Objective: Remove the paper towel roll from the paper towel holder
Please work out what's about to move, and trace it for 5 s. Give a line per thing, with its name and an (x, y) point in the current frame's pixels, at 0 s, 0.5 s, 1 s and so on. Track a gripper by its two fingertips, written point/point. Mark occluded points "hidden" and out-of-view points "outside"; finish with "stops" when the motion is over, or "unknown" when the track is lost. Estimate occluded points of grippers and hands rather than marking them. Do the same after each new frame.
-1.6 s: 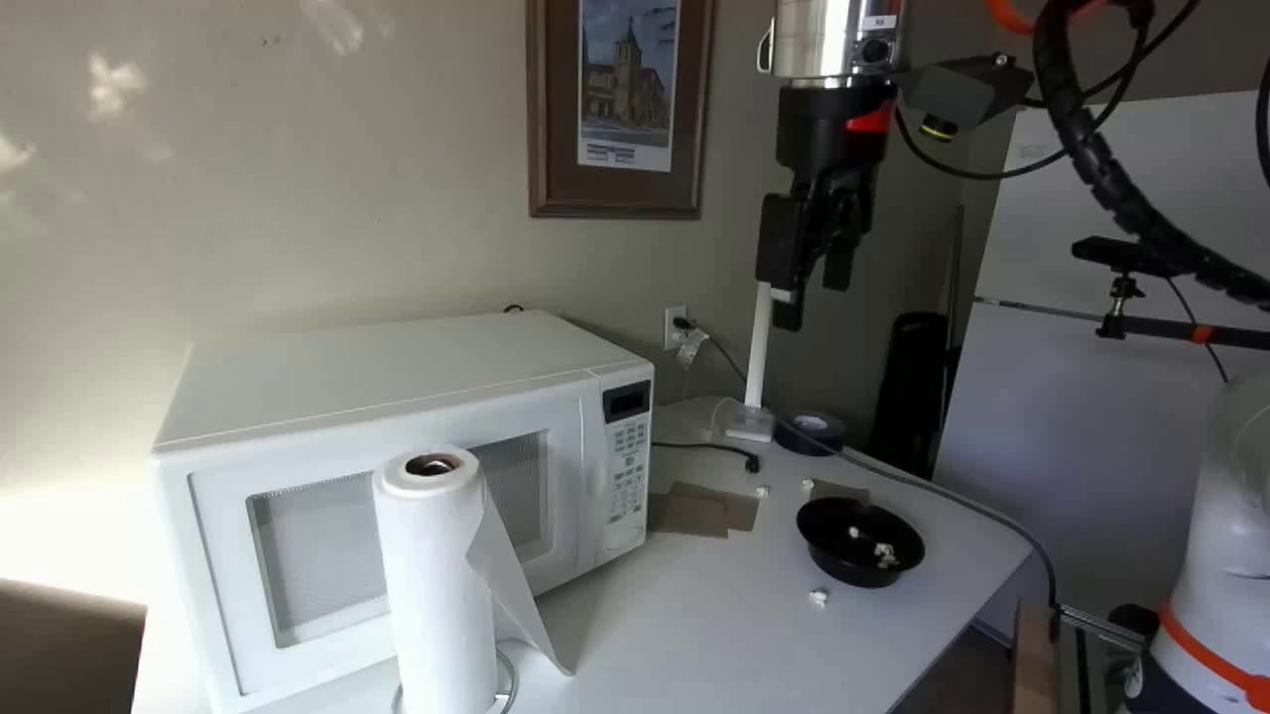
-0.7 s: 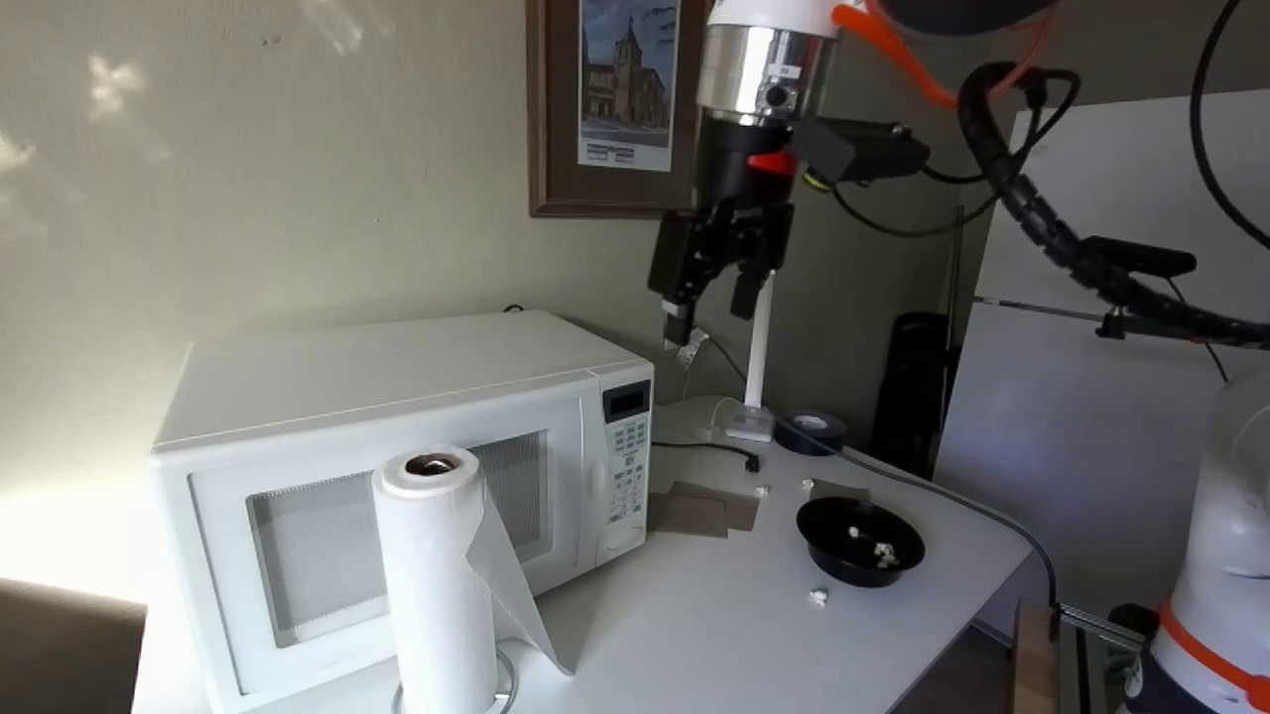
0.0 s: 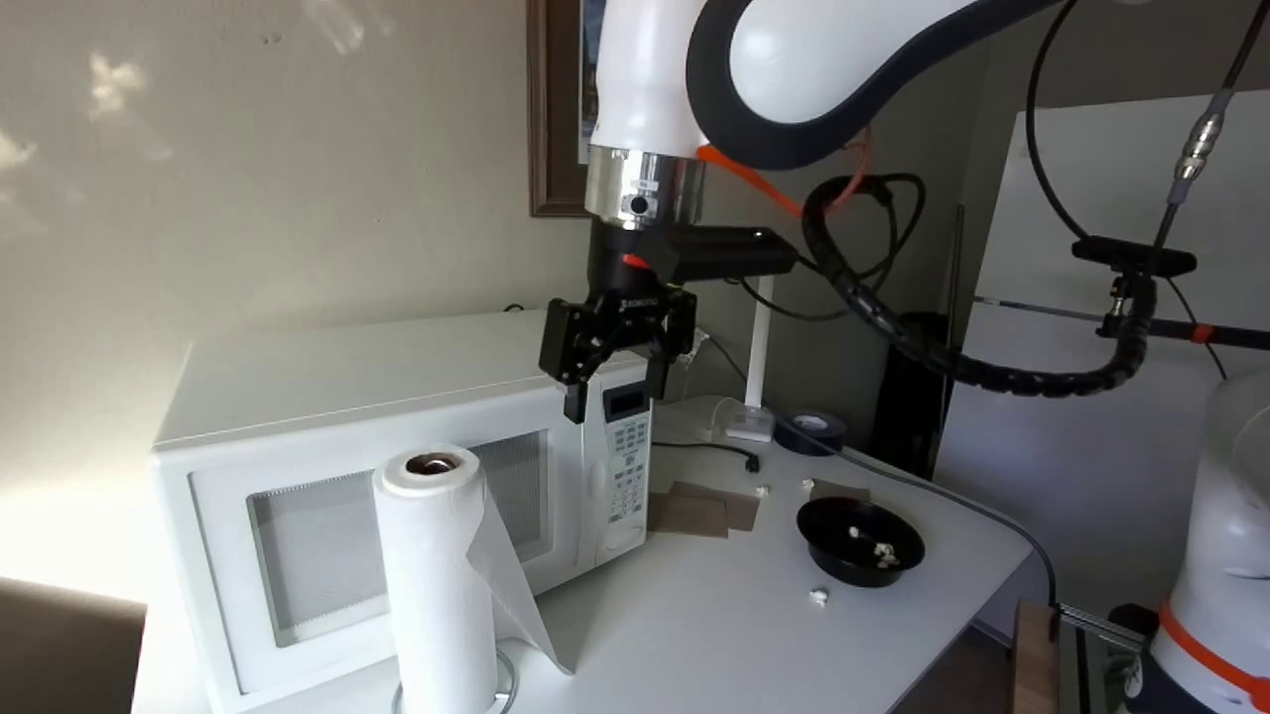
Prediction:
gripper: (650, 396)/(578, 418) (640, 391)/(566, 409) (581, 423)/(497, 433) (550, 441)/(463, 448) (541, 442)/(456, 447) (530, 452)/(445, 457) (528, 459)/(443, 464) (521, 463)/(439, 469) (515, 467)/(443, 472) (506, 468)/(445, 471) (490, 470)/(450, 472)

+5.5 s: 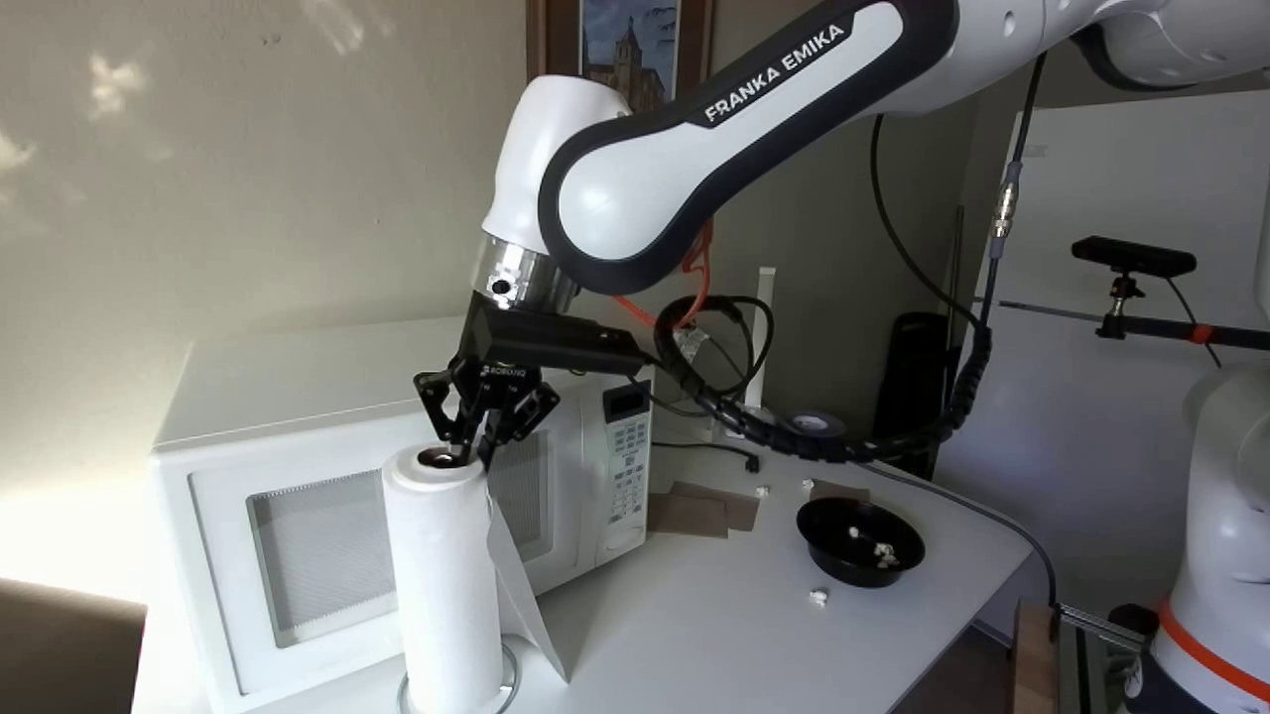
white paper towel roll: (447, 585) (435, 581) (425, 575) (422, 575) (424, 556) (420, 493) (416, 418) (411, 341) (435, 288) (483, 260) (576, 339)
gripper: (478, 473)/(459, 474) (474, 471)/(457, 472) (465, 459)/(447, 460) (466, 452)/(453, 452) (466, 437)/(452, 438) (467, 360)/(453, 359) (467, 279)/(451, 277) (463, 199)/(447, 196) (476, 116)/(460, 111) (528, 116)/(513, 112) (621, 197)/(607, 194)

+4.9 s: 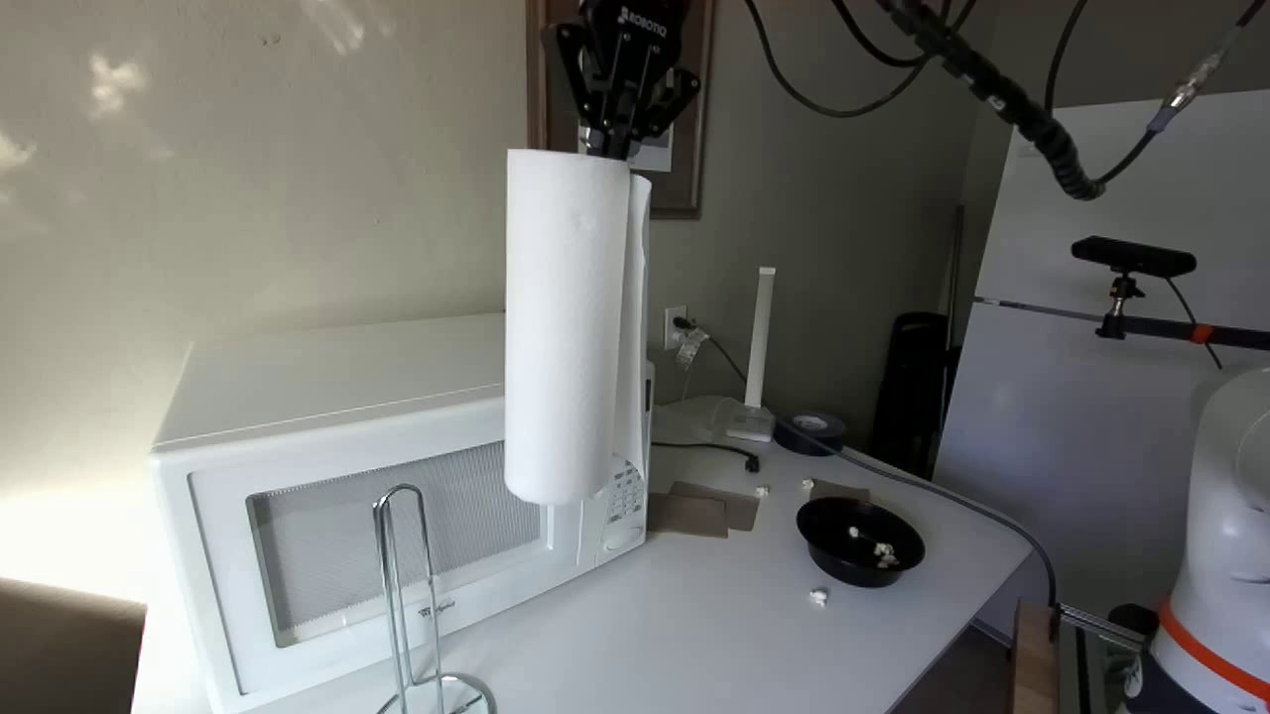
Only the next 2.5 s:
white paper towel roll: (566, 325) (643, 424) (649, 490) (637, 533) (639, 569) (641, 581)
gripper: (608, 185)/(595, 182) (683, 282)/(671, 282) (680, 361)/(670, 362) (668, 419)/(658, 421) (671, 450)/(657, 453) (672, 417)/(622, 429)

